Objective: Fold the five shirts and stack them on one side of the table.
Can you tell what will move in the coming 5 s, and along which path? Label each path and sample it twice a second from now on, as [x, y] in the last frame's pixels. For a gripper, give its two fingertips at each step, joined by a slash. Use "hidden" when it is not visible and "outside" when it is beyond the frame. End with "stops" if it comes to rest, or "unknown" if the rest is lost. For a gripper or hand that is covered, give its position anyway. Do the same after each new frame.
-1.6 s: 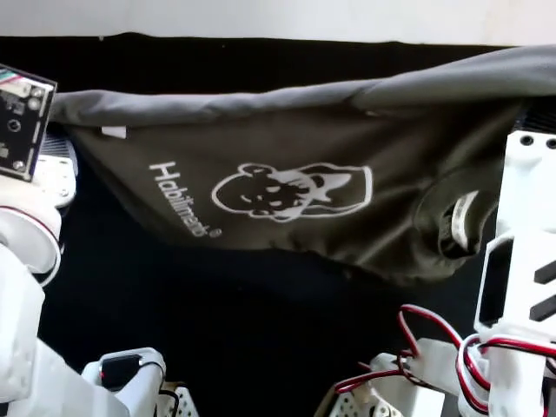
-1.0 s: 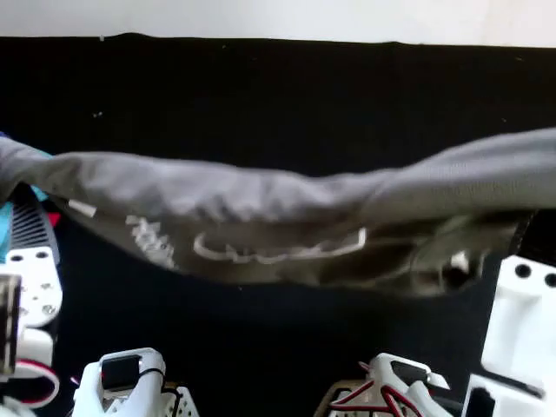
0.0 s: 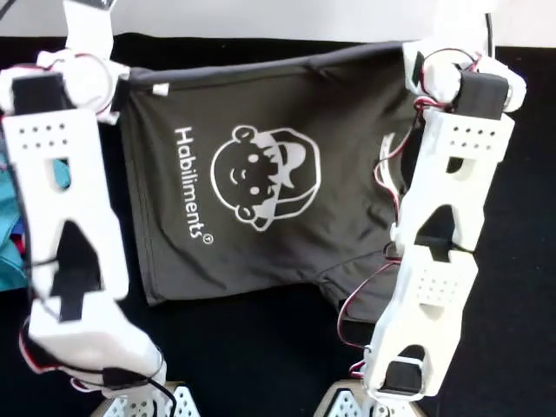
dark grey printed T-shirt: [282, 178] [281, 193] [281, 204] [283, 212] [283, 224] [283, 231] [283, 233] [283, 234] [283, 234] [281, 218] [281, 211]
left gripper: [131, 82]/[125, 83] [147, 103]/[141, 103] [154, 127]/[148, 127] [146, 160]/[140, 159] [143, 209]/[137, 207] [148, 254]/[142, 252] [158, 272]/[141, 269] [161, 228]/[134, 223] [168, 202]/[149, 198] [160, 192]/[154, 191] [151, 179]/[140, 178]
right gripper: [417, 74]/[424, 75] [393, 101]/[400, 101] [383, 119]/[389, 120] [393, 135]/[399, 136] [393, 196]/[399, 198] [393, 263]/[399, 264] [389, 282]/[403, 282] [395, 245]/[416, 241] [369, 207]/[392, 202] [367, 187]/[374, 185] [372, 162]/[381, 162]

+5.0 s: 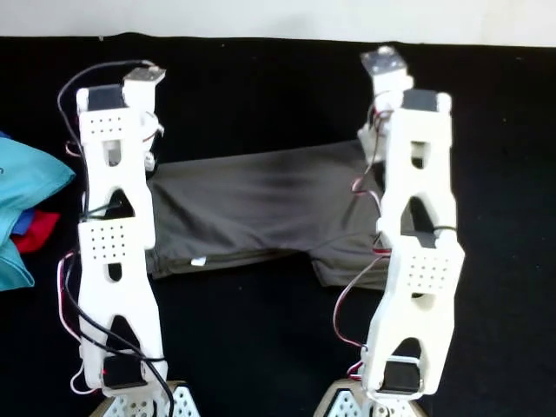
left gripper: [151, 179]/[140, 178] [159, 217]/[146, 215] [168, 255]/[151, 252] stops
right gripper: [372, 162]/[381, 162] [374, 172]/[389, 171] [377, 182]/[397, 180] [365, 264]/[386, 258] [359, 288]/[377, 279] [357, 283]/[369, 275] [358, 267]/[368, 261] [359, 251]/[366, 247] [358, 226]/[365, 223] [358, 213]/[366, 208] [356, 250]/[371, 242]

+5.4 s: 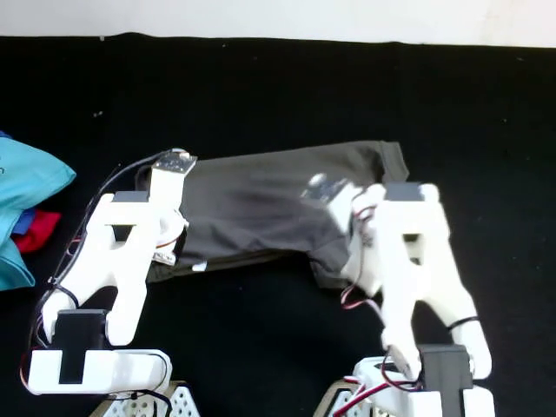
dark grey printed T-shirt: [280, 211] [280, 211] [278, 209] [274, 204] [270, 201] stops
right gripper: [354, 280]/[374, 268] [350, 282]/[362, 274] [351, 269]/[359, 264] [363, 233]/[370, 229] [365, 200]/[371, 196] [377, 164]/[384, 163] [376, 170]/[385, 167] [364, 194]/[378, 190] [349, 187]/[363, 183] [334, 180]/[347, 175] [330, 182]/[342, 177]

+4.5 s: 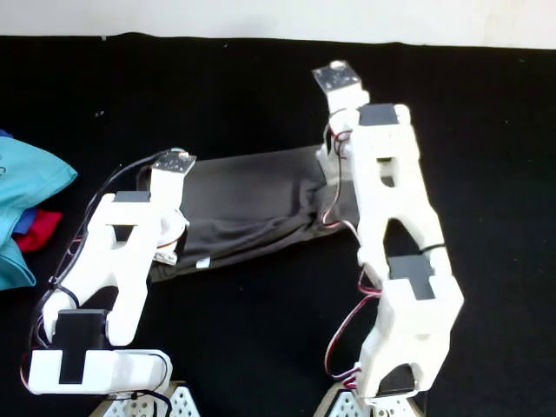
dark grey printed T-shirt: [269, 201] [269, 201] [269, 201] [269, 201] [268, 202] [268, 202] [257, 203] [247, 204] [242, 204] [257, 200] [271, 196]
left gripper: [168, 259]/[154, 255] [168, 259]/[154, 255] [168, 259]/[154, 255] [164, 252]/[147, 249] [160, 244]/[139, 240] [156, 236]/[131, 232] [146, 231]/[127, 229] [135, 226]/[123, 226] [137, 219]/[131, 221] [194, 207]/[188, 207] [251, 195]/[245, 193]
right gripper: [334, 180]/[347, 175] [330, 182]/[342, 177] [325, 184]/[337, 179] [356, 183]/[368, 180] [396, 181]/[409, 181] [436, 180]/[449, 182] [429, 220]/[441, 224] [421, 261]/[433, 265] [415, 295]/[426, 299] [411, 301]/[423, 306] [408, 308]/[420, 312]

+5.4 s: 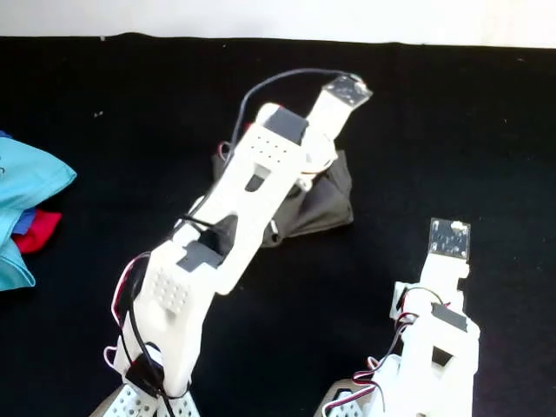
left gripper: [297, 186]/[291, 182] [282, 184]/[272, 179] [267, 182]/[253, 176] [278, 190]/[263, 183] [295, 200]/[281, 193] [312, 211]/[298, 202] [315, 212]/[305, 206] [314, 212]/[308, 208] [341, 219]/[334, 214] [314, 191]/[298, 182] [315, 182]/[301, 174]

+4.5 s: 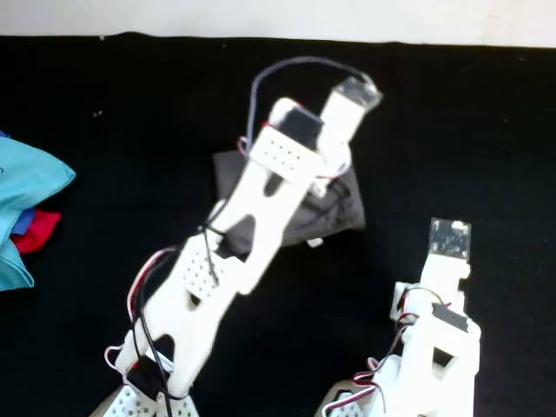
left gripper: [314, 191]/[298, 182] [315, 182]/[301, 174] [317, 172]/[304, 166] [320, 162]/[309, 157] [332, 149]/[322, 144] [325, 151]/[317, 146] [344, 170]/[336, 165] [336, 163]/[328, 158] [329, 159]/[320, 154] [339, 162]/[331, 157] [336, 154]/[328, 148]

